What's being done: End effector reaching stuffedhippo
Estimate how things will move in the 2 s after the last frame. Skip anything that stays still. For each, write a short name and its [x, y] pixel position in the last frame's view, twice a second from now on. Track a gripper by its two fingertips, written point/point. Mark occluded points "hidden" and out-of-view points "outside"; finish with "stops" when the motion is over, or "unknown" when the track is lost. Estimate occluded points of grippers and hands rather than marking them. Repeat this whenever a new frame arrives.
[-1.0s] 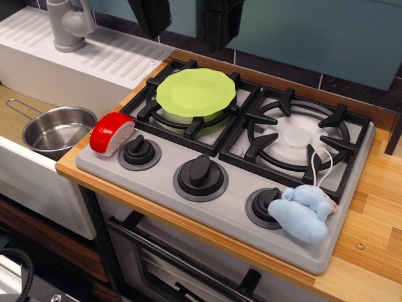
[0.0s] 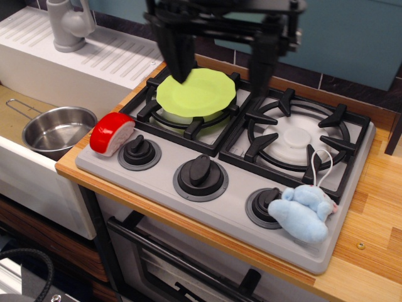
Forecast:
black robot gripper: [182, 82]/[258, 94] [242, 124]/[318, 134] [277, 141]/[347, 147] [279, 159]/[345, 168] [274, 181]/[337, 193]

